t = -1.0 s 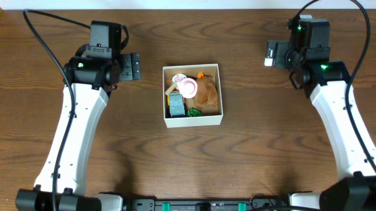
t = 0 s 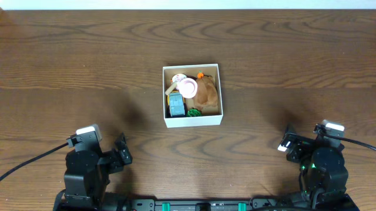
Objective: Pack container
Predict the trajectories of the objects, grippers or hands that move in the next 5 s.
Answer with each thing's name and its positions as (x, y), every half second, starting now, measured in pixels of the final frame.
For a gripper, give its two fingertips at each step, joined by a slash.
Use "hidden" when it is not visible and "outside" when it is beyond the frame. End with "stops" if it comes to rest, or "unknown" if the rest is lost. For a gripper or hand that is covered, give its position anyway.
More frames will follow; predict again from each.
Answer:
robot's left gripper: (89, 141)/(122, 135) (90, 144)/(123, 137) (90, 144)/(123, 138) (90, 144)/(123, 138) (90, 144)/(123, 138) (90, 144)/(123, 138) (87, 146)/(119, 138) (83, 124)/(114, 116) (88, 123)/(119, 117) stops
robot's right gripper: (289, 123)/(322, 132) (288, 135)/(321, 144) (274, 124)/(308, 123) (268, 118)/(301, 112) (271, 118)/(303, 116) stops

